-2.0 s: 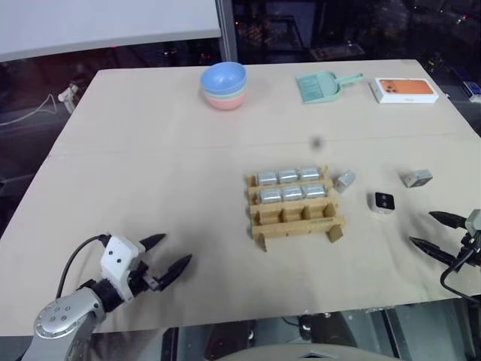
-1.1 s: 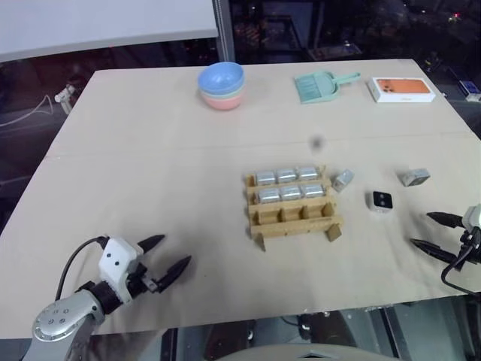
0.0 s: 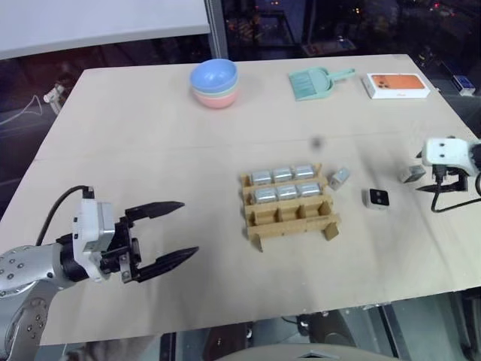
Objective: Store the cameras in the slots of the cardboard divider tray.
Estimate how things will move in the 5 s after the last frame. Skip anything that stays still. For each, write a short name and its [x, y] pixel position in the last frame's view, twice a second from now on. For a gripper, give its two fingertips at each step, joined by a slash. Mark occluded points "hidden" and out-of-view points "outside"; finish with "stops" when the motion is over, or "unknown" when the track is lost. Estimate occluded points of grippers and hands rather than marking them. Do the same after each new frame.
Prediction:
small silver camera: [413, 174] [410, 173] [368, 178] [317, 183] [265, 189] [271, 209] [272, 214] [265, 206] [266, 206] [265, 206] [262, 205]
small silver camera: [264, 196] [264, 196] hidden hidden hidden [268, 193] [270, 193] [265, 186] stops
left gripper: [186, 204]/[199, 247] [188, 206]/[201, 250] [188, 200]/[203, 243] [188, 193]/[203, 236] [189, 187]/[204, 228] [191, 185]/[206, 226] [193, 183]/[208, 223] stops
right gripper: [416, 156]/[415, 189] [410, 163]/[411, 183] [370, 170]/[364, 185] [322, 174]/[314, 191] [274, 178]/[263, 198] [274, 199]/[265, 216] [277, 205]/[268, 221] [280, 188]/[276, 227] [262, 170]/[253, 213] [264, 185]/[264, 225] [269, 202]/[250, 211]

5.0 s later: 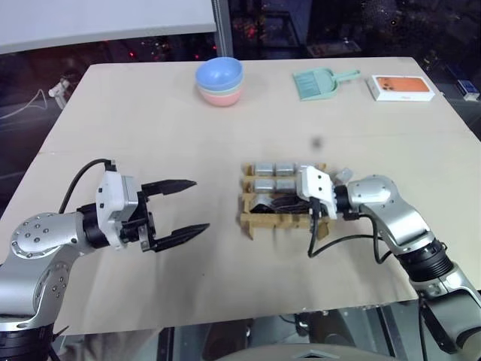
small silver camera: [262, 205] [263, 205] [262, 205] [261, 204] [260, 203] [259, 202] [261, 200] [265, 194] [263, 192] [274, 188] [277, 175]
cardboard divider tray: [286, 199] [286, 199] [286, 199] [286, 198] [286, 198] [286, 198] [288, 196] [290, 191] [286, 190] stops
small silver camera: [265, 169] [265, 169] [265, 169] hidden hidden hidden hidden hidden hidden [269, 158] [267, 157]
small silver camera: [285, 169] [285, 169] [285, 169] hidden hidden hidden hidden hidden hidden [289, 160] [287, 159]
small silver camera: [265, 186] [265, 186] [265, 186] [264, 185] [264, 185] [264, 184] [266, 182] [268, 177] hidden [267, 173] [265, 172]
small silver camera: [286, 186] [286, 186] [286, 186] hidden hidden hidden hidden hidden hidden [287, 175] [285, 174]
left gripper: [197, 183]/[210, 223] [197, 182]/[210, 223] [195, 182]/[209, 223] [197, 181]/[210, 221] [199, 179]/[212, 220] [200, 178]/[212, 219] [201, 178]/[213, 219] [204, 178]/[215, 217] [207, 177]/[217, 217] stops
right gripper: [269, 202]/[250, 211] [274, 192]/[271, 221] [268, 196]/[250, 211] [268, 195]/[253, 211] [268, 194]/[256, 210] [268, 193]/[258, 210] [269, 191]/[260, 207] [271, 186]/[264, 202] [268, 185]/[262, 201] [281, 181]/[272, 196] [287, 173]/[277, 185]

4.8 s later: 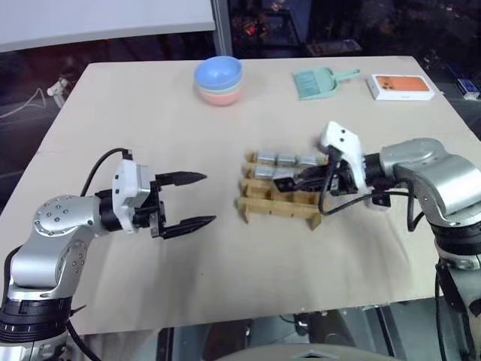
small silver camera: [284, 180] [266, 167] [264, 177] [262, 187] [262, 191] stops
small silver camera: [380, 200] hidden hidden hidden [380, 200] [380, 200] [381, 198] [348, 192] [263, 181] [216, 188] [207, 194]
left gripper: [207, 176]/[217, 216] [210, 177]/[219, 217] [209, 178]/[219, 218] [208, 179]/[218, 219] [211, 174]/[220, 215] [215, 170]/[223, 213] [215, 170]/[222, 212] [226, 166]/[233, 205] [253, 159]/[262, 188] [241, 150]/[254, 176] [211, 164]/[225, 190]
right gripper: [292, 176]/[282, 189] [279, 168]/[269, 180] [278, 166]/[269, 188] [276, 163]/[268, 196] [338, 160]/[321, 190] [388, 181]/[361, 195] [392, 194]/[366, 199] [363, 185]/[343, 195] [293, 165]/[287, 187] [276, 157]/[273, 181] [318, 171]/[310, 192]

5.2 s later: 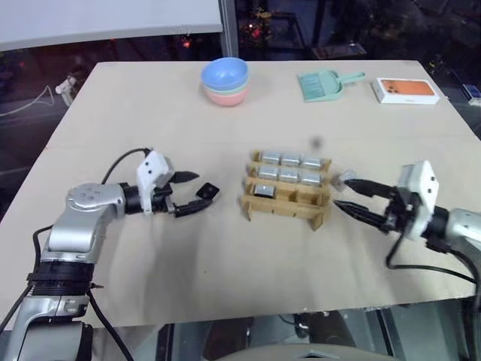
small silver camera: [207, 193] [207, 193] [207, 193] [207, 190] [226, 182] [244, 178] [262, 174] [263, 177] [266, 180] stops
left gripper: [200, 175]/[213, 202] [207, 181]/[224, 204] [207, 180]/[228, 199] [203, 183]/[222, 192] [223, 173]/[239, 189] [244, 165]/[255, 189] [265, 158]/[271, 189] [267, 160]/[273, 192] [274, 164]/[276, 195] [274, 163]/[276, 195] [270, 152]/[276, 197]
right gripper: [343, 181]/[333, 201] [353, 183]/[342, 202] [356, 183]/[344, 202] [357, 183]/[346, 201] [331, 177]/[324, 192] [301, 173]/[300, 183] [271, 169]/[275, 174] [269, 172]/[274, 176] [277, 171]/[277, 177] [261, 176]/[267, 180] [262, 177]/[267, 181]

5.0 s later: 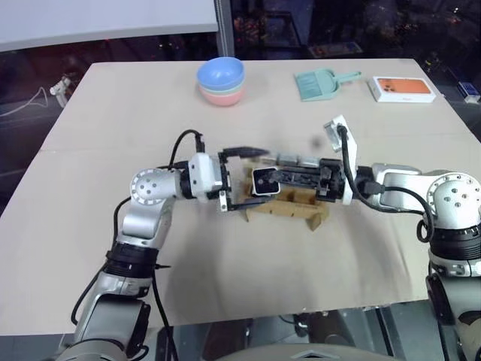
small silver camera: hidden [262, 192] [259, 191] [259, 191] [260, 191] [263, 191] [263, 191] [263, 191] [263, 191] [263, 191] [246, 190]
small silver camera: [265, 181] [280, 178] [277, 190] [280, 191] [283, 193] [286, 193] [286, 193] [286, 193] [286, 193] [286, 193] [266, 187]
small silver camera: hidden hidden hidden hidden hidden [342, 178] [342, 178] [340, 178] [340, 178] [337, 178] [326, 156]
cardboard divider tray: [285, 189] [285, 189] [282, 189] [282, 189] [282, 189] [285, 187] [285, 187] [285, 187] [285, 187] [285, 187] [274, 179]
small silver camera: [268, 157] [268, 157] [266, 157] [266, 157] [266, 157] [266, 157] [266, 157] [266, 157] [266, 157] [266, 157] [252, 155]
small silver camera: [288, 159] [288, 159] [286, 159] [286, 159] [286, 159] [286, 159] [286, 159] [286, 159] [286, 159] [286, 159] [269, 151]
small silver camera: [309, 162] [309, 162] [306, 162] [306, 162] [306, 162] [308, 160] [306, 160] [306, 160] [306, 160] [306, 160] [290, 146]
small silver camera: hidden [265, 172] [263, 172] [263, 172] [263, 172] [265, 172] [265, 172] [265, 172] [265, 172] [265, 172] [248, 170]
small silver camera: hidden hidden [283, 174] [283, 174] [283, 174] [286, 174] [286, 174] [286, 174] [286, 174] [286, 174] [267, 166]
small silver camera: hidden hidden [305, 177] [305, 177] [305, 177] [308, 175] [307, 175] [307, 175] [307, 175] [307, 175] [289, 161]
left gripper: [270, 152]/[276, 197] [217, 120]/[225, 159] [207, 132]/[206, 174] [197, 170]/[194, 212] [196, 173]/[192, 215] [202, 171]/[198, 214] [215, 169]/[210, 211] [216, 168]/[210, 209] [215, 171]/[212, 213] [212, 173]/[210, 214] [211, 168]/[209, 209]
right gripper: [262, 177]/[267, 181] [290, 167]/[278, 179] [286, 183]/[268, 193] [287, 182]/[272, 195] [286, 180]/[277, 198] [327, 150]/[313, 181] [356, 163]/[335, 185] [352, 149]/[358, 184] [338, 163]/[356, 192] [338, 171]/[345, 182] [330, 146]/[332, 161]

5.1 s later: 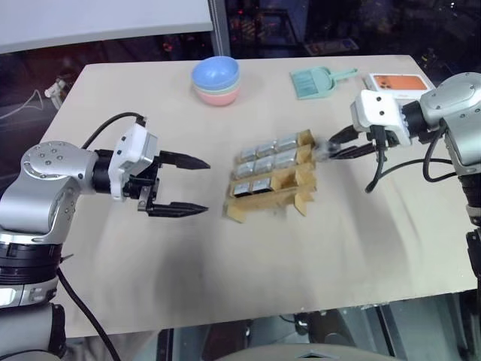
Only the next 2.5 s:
small silver camera: [242, 190] [260, 193] [262, 193] stops
small silver camera: [262, 186] [283, 196] [285, 196] stops
small silver camera: [324, 151] [346, 172] [312, 182] [309, 193] [309, 198] [310, 200]
cardboard divider tray: [271, 178] [283, 190] [285, 190] stops
small silver camera: [249, 154] [266, 159] [268, 159] stops
small silver camera: [266, 149] [285, 161] [288, 161] stops
small silver camera: [287, 143] [306, 163] [309, 163] stops
small silver camera: [245, 170] [263, 174] [265, 174] stops
small silver camera: [264, 165] [284, 177] [286, 177] stops
small silver camera: [286, 159] [305, 179] [308, 179] stops
left gripper: [211, 167]/[209, 208] [212, 166]/[210, 208] [213, 167]/[211, 209] [215, 168]/[212, 210] [211, 174]/[211, 213] [204, 182]/[210, 217]
right gripper: [328, 141]/[329, 157] [348, 162]/[350, 176] [317, 171]/[317, 187] [314, 183]/[312, 199] [319, 168]/[313, 191] [325, 140]/[316, 174]

